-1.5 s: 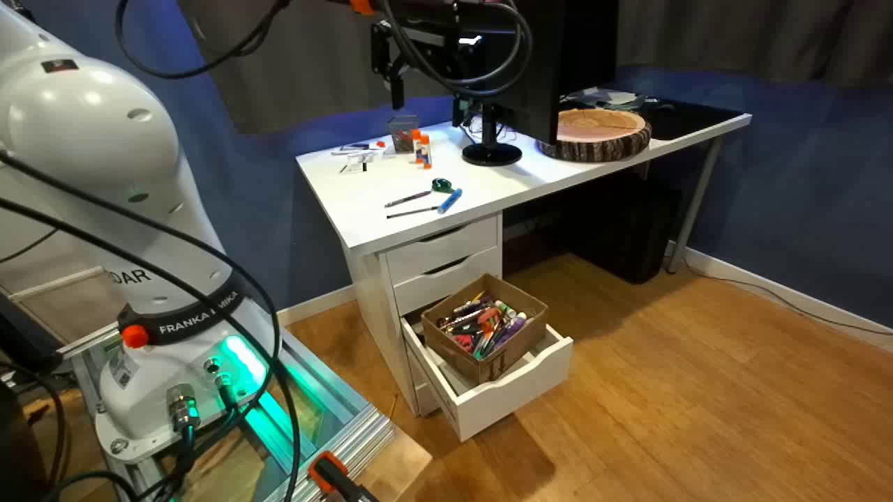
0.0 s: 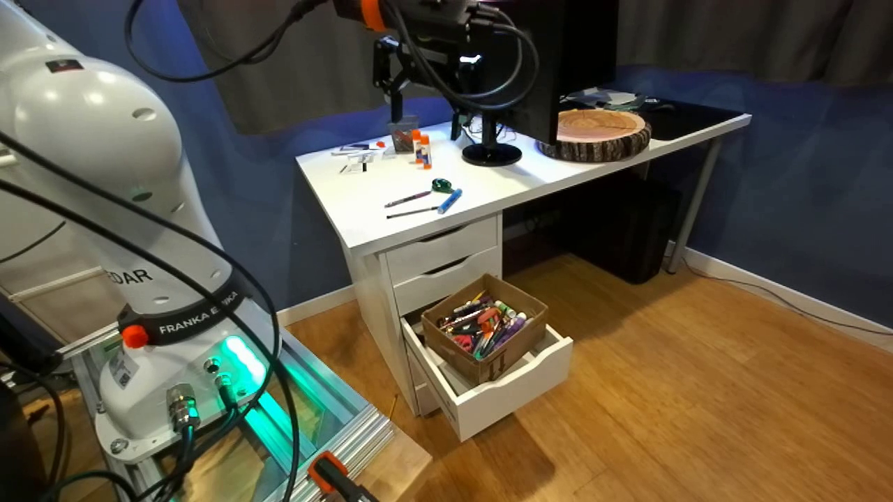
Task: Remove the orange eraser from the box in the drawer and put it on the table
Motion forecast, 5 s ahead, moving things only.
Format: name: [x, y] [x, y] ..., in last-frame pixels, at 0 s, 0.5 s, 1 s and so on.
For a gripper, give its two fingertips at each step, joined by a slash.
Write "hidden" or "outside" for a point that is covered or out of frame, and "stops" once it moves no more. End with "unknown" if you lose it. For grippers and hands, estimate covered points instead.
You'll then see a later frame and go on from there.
gripper: [457, 138]/[403, 123] [467, 183]/[419, 166] [484, 226]/[443, 207] [497, 260]/[459, 242] [498, 264]/[460, 246] [498, 273]/[463, 255] [500, 295]/[467, 278] [504, 310]/[472, 296] [499, 311]/[480, 303] [498, 315]/[482, 307] [492, 315]/[484, 311]

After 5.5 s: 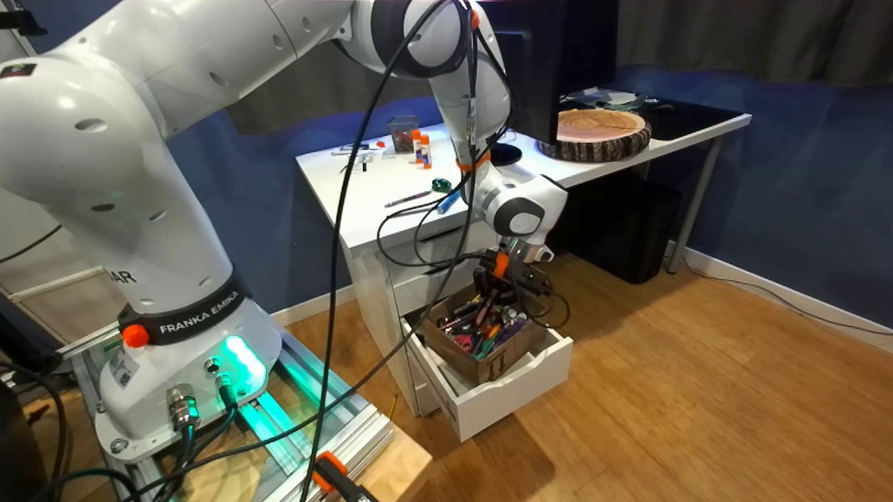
orange eraser: [483, 314] [484, 293] [456, 237] [452, 228] [454, 191] [462, 167] [470, 158] [474, 170] [481, 175] stops
gripper: [487, 313]/[482, 311] [490, 296]/[486, 293] [462, 238]/[458, 234] [456, 226]/[453, 223] [460, 201]/[457, 197] [462, 154]/[460, 149] [477, 163]/[475, 158] [478, 174]/[477, 170] [482, 177]/[480, 172] [489, 185]/[481, 169] [504, 179]/[482, 156]

